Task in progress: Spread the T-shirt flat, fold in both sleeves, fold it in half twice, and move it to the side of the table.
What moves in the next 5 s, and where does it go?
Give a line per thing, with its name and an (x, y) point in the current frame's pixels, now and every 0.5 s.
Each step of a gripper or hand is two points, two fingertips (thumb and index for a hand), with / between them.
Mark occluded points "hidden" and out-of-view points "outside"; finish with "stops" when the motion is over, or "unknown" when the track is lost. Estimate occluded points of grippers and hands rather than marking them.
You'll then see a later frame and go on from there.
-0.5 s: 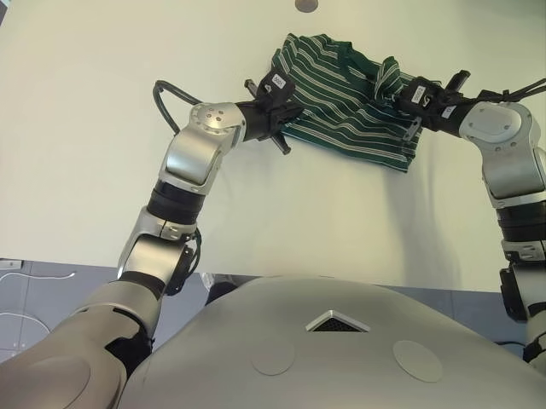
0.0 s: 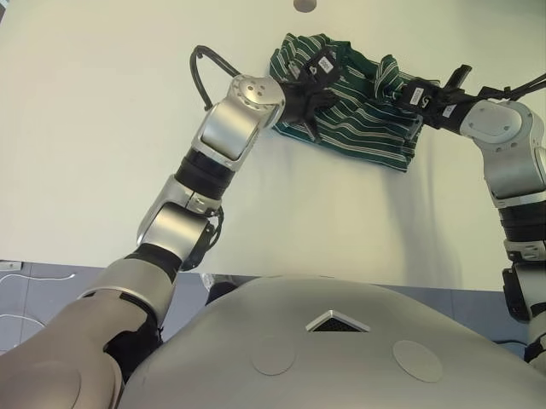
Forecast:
left gripper: (337, 96)/(338, 101) (333, 103)/(334, 107) (329, 109)/(330, 114) (331, 97)/(332, 102) (319, 80)/(320, 86) (301, 79)/(303, 85) (411, 63)/(412, 69) outside (293, 53)/(296, 58) (325, 53)/(327, 58) (356, 61)/(358, 67)
right gripper: (392, 97)/(391, 101) (382, 92)/(381, 97) (372, 88)/(371, 92) (368, 89)/(367, 94) (368, 93)/(367, 97) (368, 97)/(367, 101) (366, 101)/(365, 105) (361, 103)/(360, 107) stops
hand on the left: outside outside (445, 34)/(444, 41) (442, 49)/(432, 54) (408, 54)/(378, 64) (389, 64)/(355, 73) (397, 61)/(371, 68) (419, 51)/(400, 63) (431, 60)/(415, 66) (431, 67)/(415, 68) (430, 66)/(414, 68)
hand on the right: outside outside outside (365, 141)/(381, 141) (368, 135)/(383, 137) outside (478, 5)/(503, 14) (491, 36)/(500, 59) (486, 71)/(487, 89) (462, 79)/(461, 109) (444, 78)/(437, 136)

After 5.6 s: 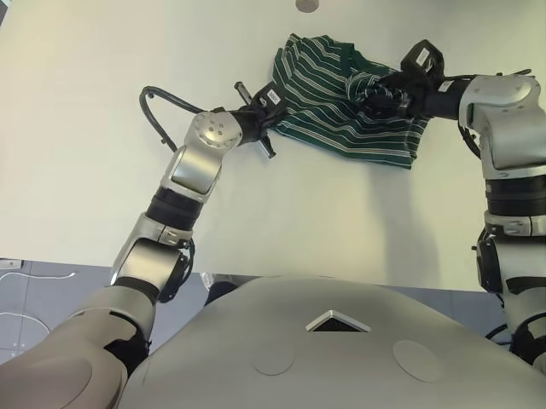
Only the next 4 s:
green striped T-shirt: (351, 104) (345, 106) (339, 108) (325, 119) (309, 133) (305, 142) (303, 150) (311, 118) (312, 110)
left gripper: (286, 111)/(288, 114) (276, 113)/(277, 117) (266, 115)/(267, 119) (263, 104)/(265, 115) (261, 91)/(265, 110) (254, 138)/(256, 151) (245, 199)/(245, 204) (265, 95)/(265, 99) (198, 13)/(203, 15)
right gripper: (375, 83)/(364, 103) (421, 51)/(416, 64) (467, 18)/(467, 24) (432, 52)/(432, 62) (377, 102)/(376, 119) (359, 150)/(358, 166) (350, 198)/(351, 212) (358, 114)/(357, 124) (333, 75)/(336, 82)

